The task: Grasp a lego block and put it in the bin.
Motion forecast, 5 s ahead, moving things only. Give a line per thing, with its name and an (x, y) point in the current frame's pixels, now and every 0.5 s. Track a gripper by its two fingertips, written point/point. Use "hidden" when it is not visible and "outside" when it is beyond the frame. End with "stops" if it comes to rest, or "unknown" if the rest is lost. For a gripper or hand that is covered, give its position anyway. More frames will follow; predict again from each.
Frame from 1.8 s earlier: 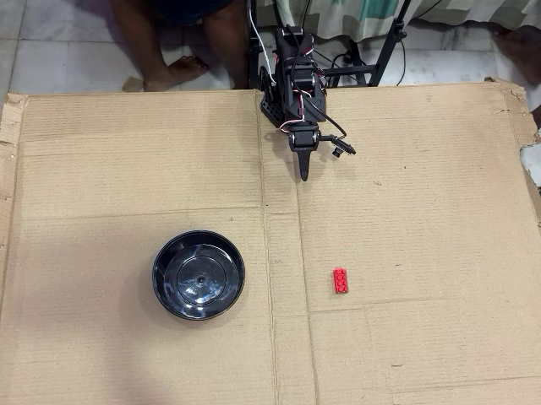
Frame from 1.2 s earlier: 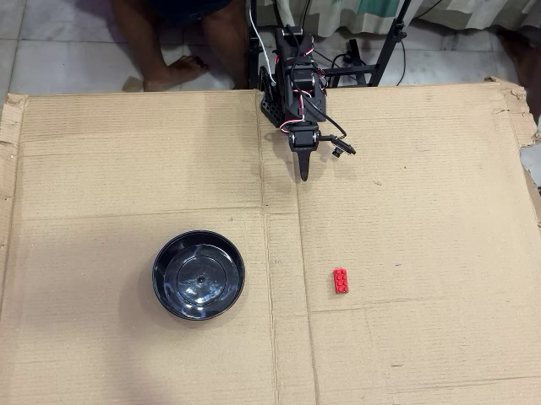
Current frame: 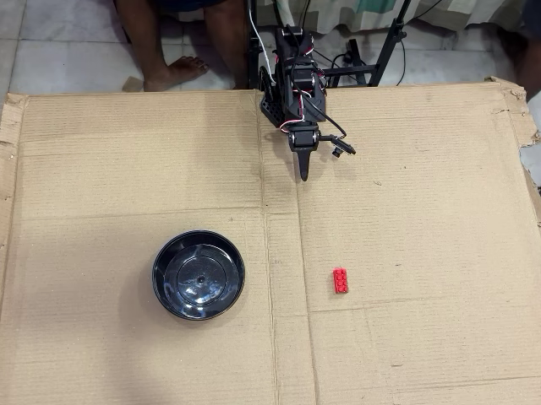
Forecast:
gripper: (303, 181)/(303, 181) (302, 182)/(302, 182) (312, 184)/(312, 184) (328, 183)/(307, 189) (354, 212)/(325, 219) (366, 258)/(336, 262) (361, 266)/(332, 268) (361, 279)/(332, 281) (358, 284)/(330, 285) (351, 293)/(342, 293) (346, 294)/(337, 294)

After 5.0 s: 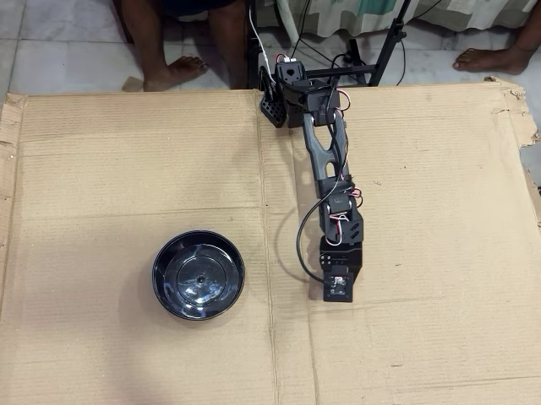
red lego block: hidden (320, 287) (269, 283) (200, 257) (196, 268) (192, 279) stops
gripper: (346, 294)/(337, 294) (327, 300)/(317, 299) (275, 297)/(265, 295) (203, 273)/(194, 268) (188, 266)/(176, 259) (185, 264)/(156, 248) (209, 257)/(177, 244) (251, 233)/(218, 226) (297, 207)/(268, 208) (319, 191)/(299, 194) (314, 193)/(311, 196)

